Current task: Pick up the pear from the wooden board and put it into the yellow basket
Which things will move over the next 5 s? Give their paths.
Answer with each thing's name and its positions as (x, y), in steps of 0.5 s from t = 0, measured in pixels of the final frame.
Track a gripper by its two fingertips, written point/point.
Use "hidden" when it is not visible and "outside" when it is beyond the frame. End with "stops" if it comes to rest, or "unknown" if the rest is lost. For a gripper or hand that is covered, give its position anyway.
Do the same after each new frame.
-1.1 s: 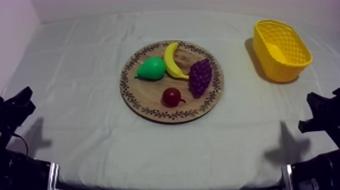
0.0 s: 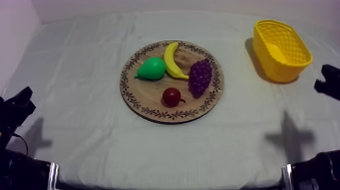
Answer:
green toy pear: (152, 69) (152, 69) (152, 69) (152, 69) (152, 69) (152, 69) (152, 69) (152, 69) (163, 59) (190, 33) (218, 7)
robot's right gripper: (323, 70)/(324, 70) (322, 20)/(322, 20) outside (213, 16)/(228, 2) (190, 29)/(208, 9) (171, 55)/(186, 34) (157, 66)/(171, 46) (151, 79)/(164, 58) (151, 80)/(162, 64) (163, 65)/(173, 52) (214, 20)/(228, 12)

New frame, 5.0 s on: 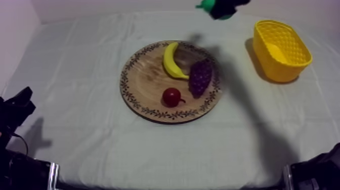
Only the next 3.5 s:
green toy pear: (218, 7) (276, 8) (282, 39) (274, 55) (267, 45) stops
robot's right gripper: (214, 20)/(228, 12) (269, 16)/(284, 15) (277, 34)/(295, 35) (289, 19)/(308, 22) (305, 19)/(310, 20) (318, 64)/(320, 64) (314, 95)/(315, 95) (313, 98)/(313, 98)

